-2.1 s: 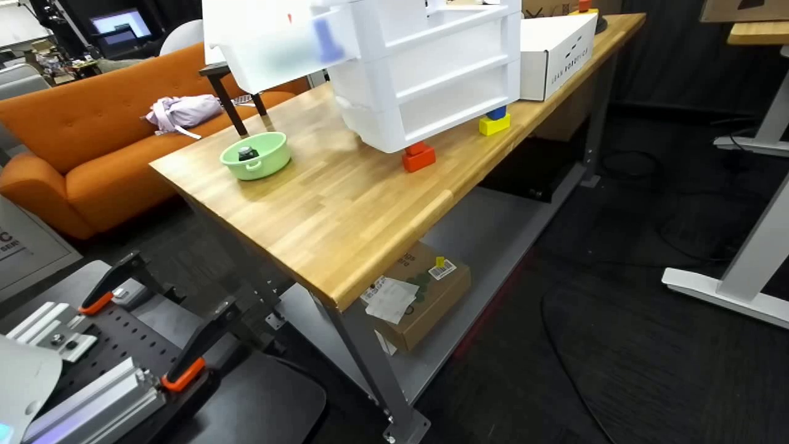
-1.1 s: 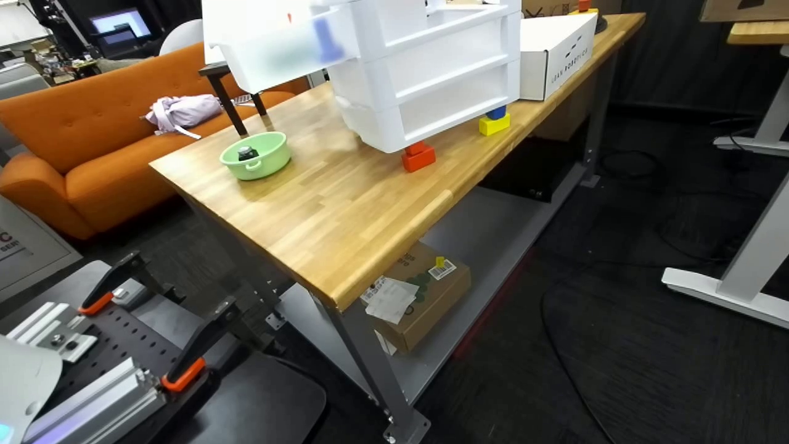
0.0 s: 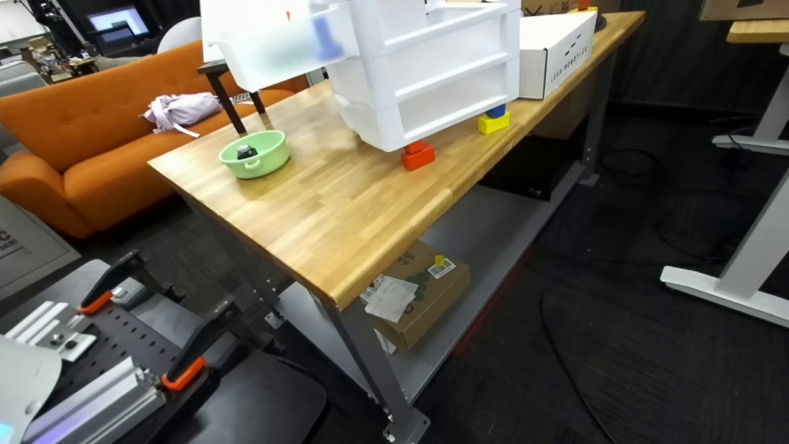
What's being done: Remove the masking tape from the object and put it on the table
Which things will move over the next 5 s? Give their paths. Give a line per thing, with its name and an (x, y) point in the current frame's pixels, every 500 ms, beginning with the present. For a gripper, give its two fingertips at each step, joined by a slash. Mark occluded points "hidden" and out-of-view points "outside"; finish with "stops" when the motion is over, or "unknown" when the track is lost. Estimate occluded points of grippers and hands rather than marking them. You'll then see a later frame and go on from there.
black robot gripper: outside outside outside outside (212, 4)/(259, 0) (212, 4)/(259, 0) (213, 2)/(260, 0) (213, 2)/(260, 0) (213, 1)/(260, 0) (219, 6)/(266, 0) (230, 10)/(276, 4)

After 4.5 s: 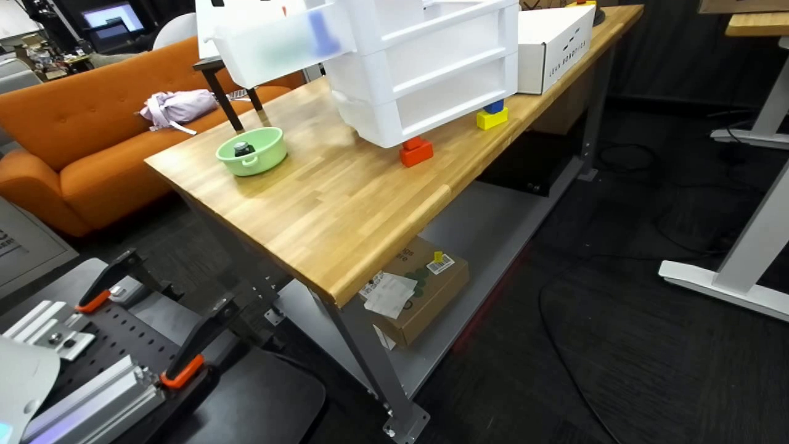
green masking tape roll: (279, 53) (279, 53) (279, 53) (279, 53) (279, 53) (279, 53) (279, 53) (279, 53) (277, 49) (270, 33) (258, 17)
black robot gripper: (219, 6)/(266, 0) (231, 11)/(277, 5) (228, 15)/(274, 9) (223, 32)/(270, 23) (227, 48)/(274, 38) (236, 57)/(282, 46) (245, 64)/(287, 53) (252, 64)/(278, 56) (256, 56)/(263, 53) (248, 39)/(256, 36) (234, 23)/(242, 20)

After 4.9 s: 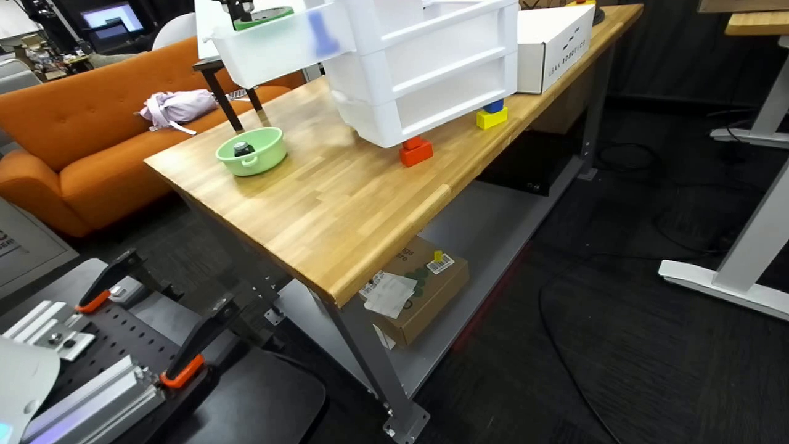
green masking tape roll: (265, 21) (237, 7) (219, 9) (208, 16) (197, 15) (163, 7) (170, 23) (173, 32) (171, 24) (157, 13) (157, 36)
black robot gripper: (243, 26)/(250, 23) (211, 14)/(218, 11) (193, 17)/(199, 15) (184, 25)/(190, 23) (172, 23)/(179, 21) (139, 14)/(146, 11) (145, 33)/(153, 29) (148, 41)/(156, 38) (147, 33)/(155, 30) (133, 23)/(141, 19) (133, 45)/(140, 41)

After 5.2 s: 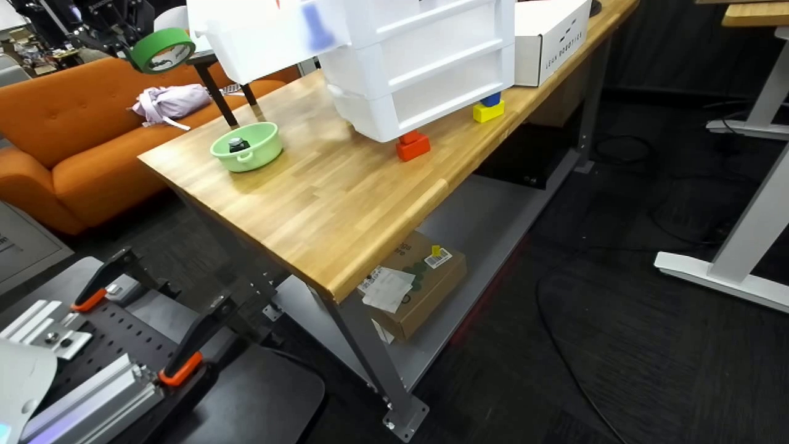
green masking tape roll: (162, 51) (178, 48) (195, 45) (213, 47) (234, 68) (247, 72) (259, 73) (271, 73) (263, 70) (257, 74) (268, 85)
translucent white plastic drawer: (290, 30) (299, 25) (309, 20) (318, 15) (324, 12) (340, 8) (348, 5) (354, 2) stops
black robot gripper: (137, 59)/(144, 55) (153, 56)/(160, 52) (169, 52)/(176, 48) (186, 53)/(194, 50) (211, 74)/(218, 72) (223, 76)/(231, 73) (235, 77)/(242, 74) (248, 77)/(255, 75) (240, 75)/(247, 73) (234, 80)/(242, 78) (245, 91)/(253, 88)

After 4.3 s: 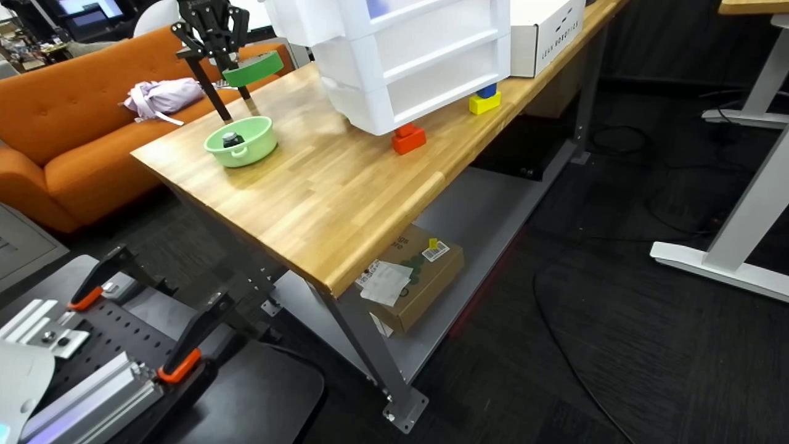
green masking tape roll: (253, 69) (263, 80) (273, 90) (282, 99) (284, 100) (260, 98) (235, 101) (243, 119) (248, 135) (251, 138) (248, 143)
black robot gripper: (229, 75)/(237, 73) (240, 86)/(248, 83) (251, 96)/(260, 94) (261, 105)/(270, 103) (264, 106)/(273, 104) (240, 105)/(249, 102) (216, 108)/(224, 105) (225, 125)/(233, 123) (229, 140)/(238, 139) (231, 143)/(240, 141) (230, 148)/(239, 146)

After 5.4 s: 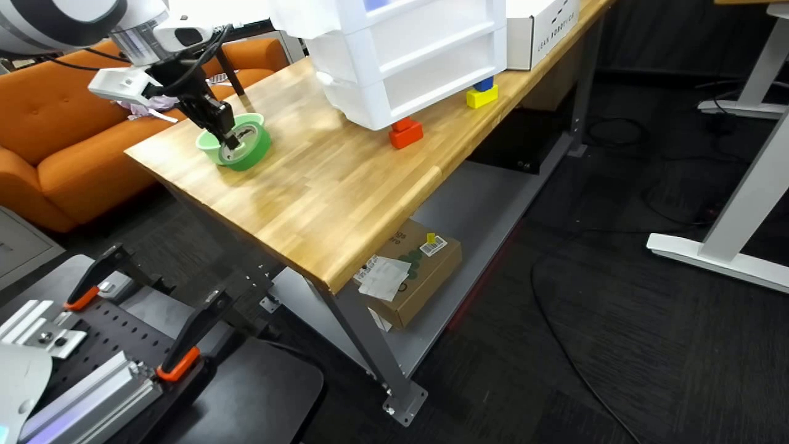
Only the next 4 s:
green masking tape roll: (245, 146) (246, 139) (251, 142) (254, 145) (256, 149) (258, 153) (257, 156) stops
black robot gripper: (227, 149)/(235, 147) (229, 140)/(237, 139) (234, 141)/(242, 139) (238, 142)/(245, 139) (239, 143)/(247, 139) (240, 144)/(249, 139) (201, 125)/(219, 121) (159, 104)/(187, 102) (128, 89)/(164, 88)

